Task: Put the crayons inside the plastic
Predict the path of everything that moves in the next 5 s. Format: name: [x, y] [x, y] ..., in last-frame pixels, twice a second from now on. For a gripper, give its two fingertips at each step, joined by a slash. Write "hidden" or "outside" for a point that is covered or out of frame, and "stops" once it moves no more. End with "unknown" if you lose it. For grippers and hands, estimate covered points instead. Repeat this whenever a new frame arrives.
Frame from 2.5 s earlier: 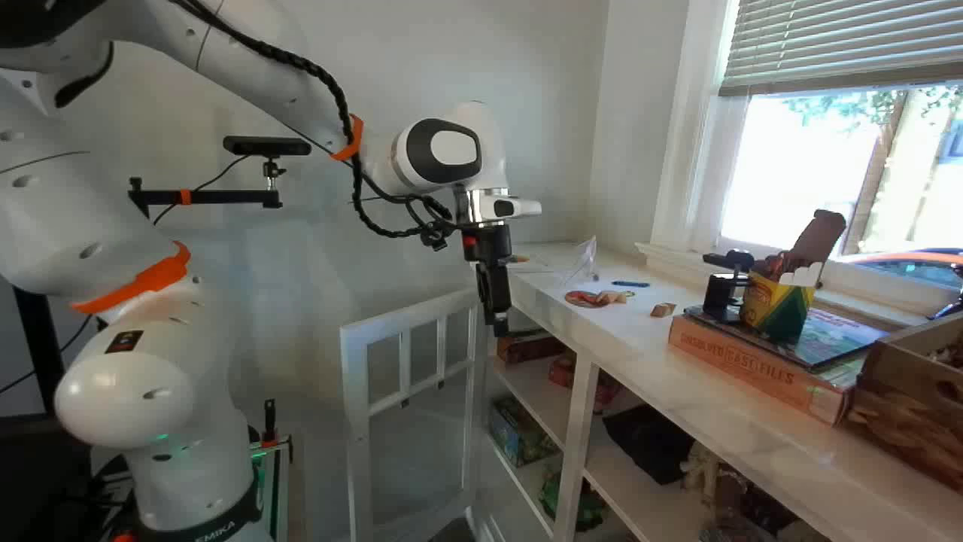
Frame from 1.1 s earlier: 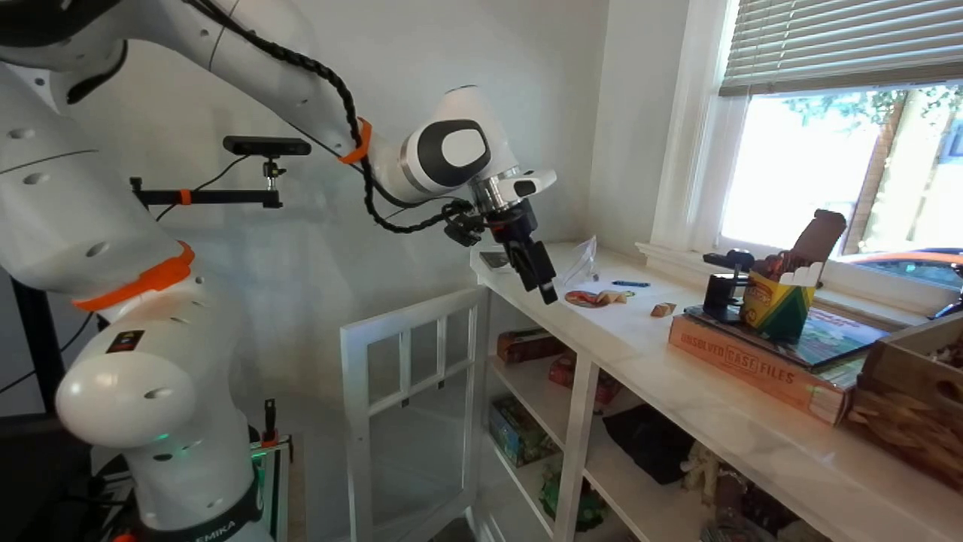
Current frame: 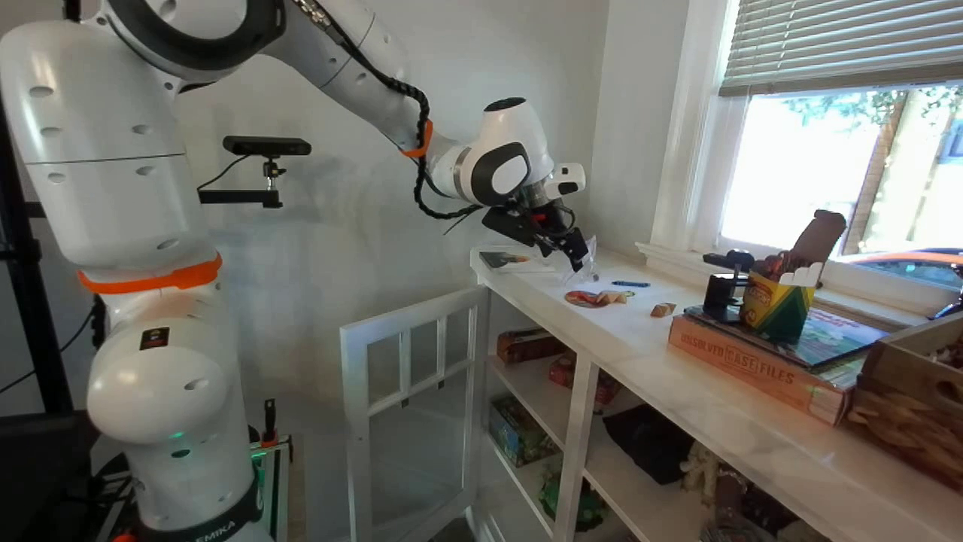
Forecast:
gripper: [578, 269]/[549, 256] [583, 267]/[553, 255] [585, 265]/[555, 254] [588, 259]/[559, 248] [582, 263]/[566, 257] [576, 257]/[576, 257] [576, 256]/[576, 255] [579, 255]/[578, 255] [580, 259]/[577, 258] [591, 262]/[570, 257] [598, 262]/[566, 255]

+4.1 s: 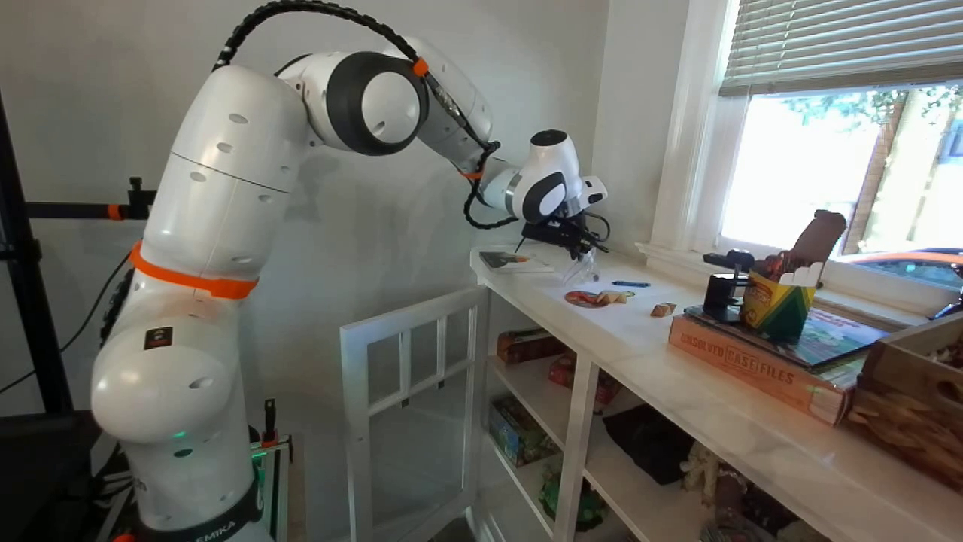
gripper: [581, 259]/[576, 258] [592, 262]/[569, 256] [598, 263]/[567, 255] [596, 252]/[565, 244] [586, 234]/[556, 225] [598, 244]/[567, 233] [611, 270]/[579, 258] [630, 284]/[599, 273] [636, 287]/[607, 276] [630, 293]/[609, 285] [626, 295]/[615, 290]

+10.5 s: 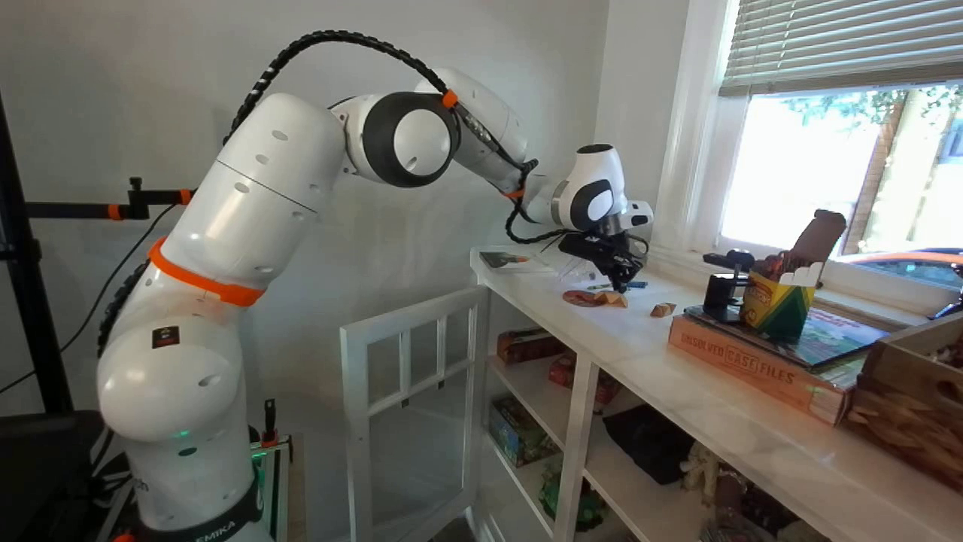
green crayon: [618, 292] [614, 266] [597, 245] [573, 238] [563, 247] [565, 259] [570, 263] [574, 261] [576, 259] [576, 261] [575, 269]
gripper: [623, 292]/[620, 291] [622, 265]/[619, 264] [600, 243]/[597, 242] [575, 235]/[571, 235] [567, 247]/[564, 246] [567, 259]/[564, 258] [574, 262]/[570, 262] [577, 260]/[574, 259] stops

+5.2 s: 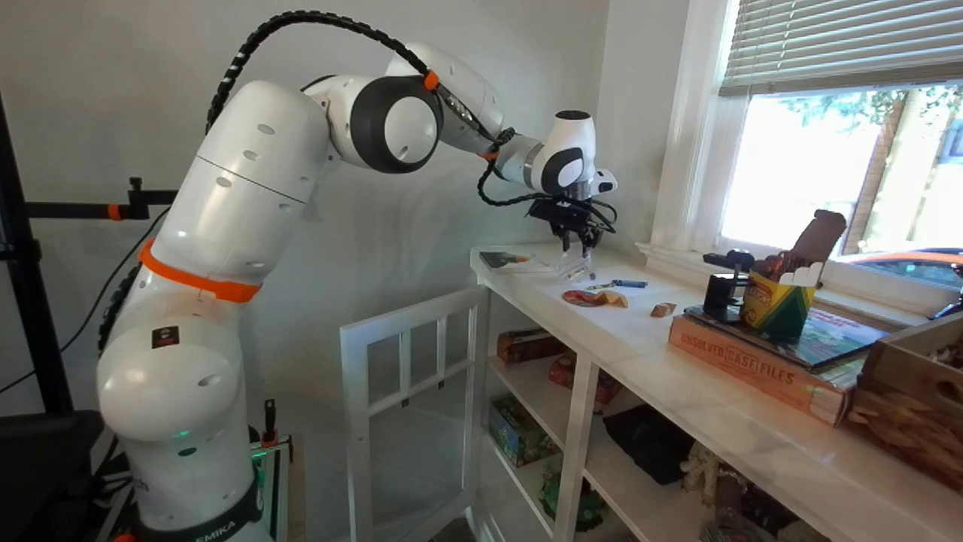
gripper: [586, 256]/[569, 251] [590, 242]/[560, 233] [592, 233]/[562, 223] [605, 253]/[576, 240] [610, 275]/[583, 263] [615, 282]/[588, 271] [617, 283]/[590, 272] [620, 289]/[594, 278] [612, 292]/[598, 285] [607, 290]/[605, 288] [608, 276]/[605, 275]

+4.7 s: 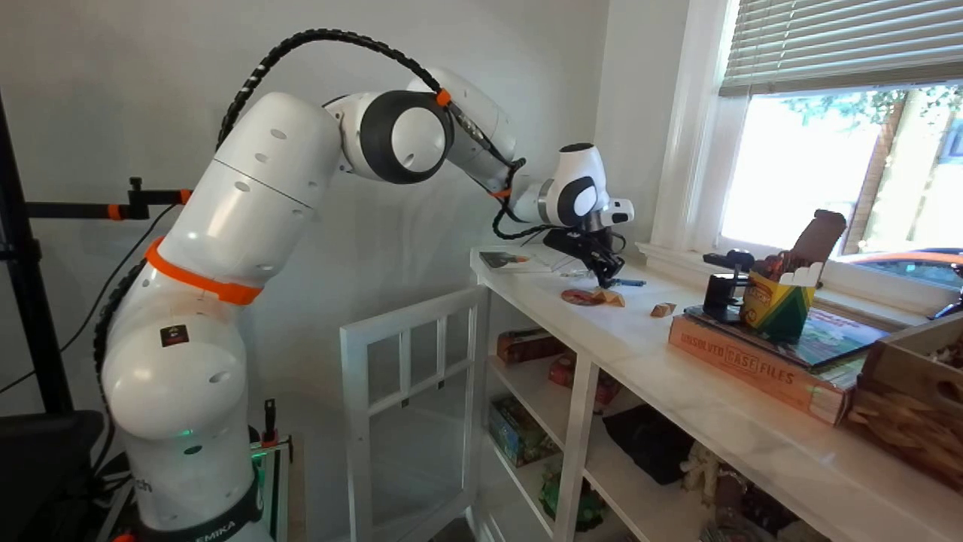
dark crayon: [603, 286] [591, 262] [577, 242] [564, 238] [562, 247] [565, 255] [567, 258] [570, 258] [568, 256] [565, 262] [564, 269]
gripper: [608, 287]/[605, 286] [602, 263]/[599, 262] [581, 241]/[577, 240] [567, 237]/[564, 236] [566, 247]/[562, 246] [567, 256]/[564, 255] [572, 259]/[569, 258] [574, 257]/[571, 257] [572, 256]/[569, 255] [576, 256]/[564, 252] [584, 249]/[557, 240]

